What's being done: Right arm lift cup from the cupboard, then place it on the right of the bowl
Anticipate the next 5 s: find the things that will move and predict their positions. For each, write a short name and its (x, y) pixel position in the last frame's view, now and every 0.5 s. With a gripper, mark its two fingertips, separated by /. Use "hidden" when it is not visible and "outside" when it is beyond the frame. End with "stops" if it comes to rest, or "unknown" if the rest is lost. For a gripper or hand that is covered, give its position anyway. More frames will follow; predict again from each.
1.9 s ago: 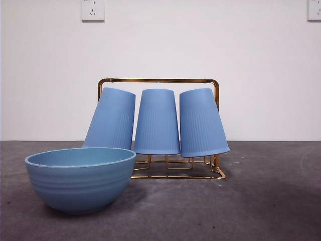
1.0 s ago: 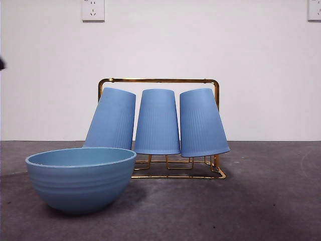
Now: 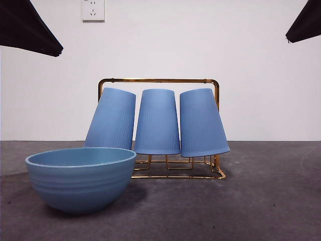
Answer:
blue ribbed cup: (202, 124) (202, 124) (202, 124) (202, 124) (202, 124) (202, 124) (202, 124) (202, 124) (201, 94) (213, 59) (237, 50)
left gripper: (63, 49)/(57, 56) (65, 43)/(56, 61) (74, 24)/(52, 73) (79, 18)/(54, 73) (81, 17)/(56, 71) (83, 15)/(59, 71) (85, 13)/(61, 70) (85, 13)/(61, 70) (85, 13)/(61, 70) (87, 15)/(63, 72) (98, 29)/(71, 88)
right gripper: (286, 35)/(290, 42) (280, 24)/(296, 50) (272, 12)/(298, 55) (255, 27)/(290, 65) (207, 57)/(247, 77) (180, 84)/(219, 89) (177, 105)/(215, 101) (185, 106)/(213, 103) (186, 77)/(216, 75) (201, 39)/(232, 41) (230, 22)/(266, 31)

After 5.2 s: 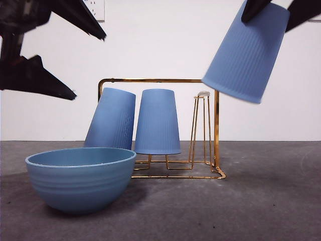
blue ribbed cup: (249, 52) (200, 84) (176, 90) (150, 95) (141, 79) (139, 91) (153, 110) (163, 139) (171, 158) stops
left gripper: (105, 37)/(75, 97) (128, 21)/(97, 96) (156, 14)/(128, 102) (153, 26)/(129, 85) (146, 44)/(142, 54) (157, 62)/(151, 70) (175, 92)/(167, 95) (184, 136)/(175, 132) (192, 160)/(181, 153) (211, 99)/(160, 103) (193, 7)/(140, 29)
right gripper: (244, 20)/(282, 33) (212, 43)/(241, 85) (192, 50)/(216, 98) (170, 55)/(192, 107) (173, 43)/(193, 104) (204, 45)/(236, 112) outside outside outside outside outside

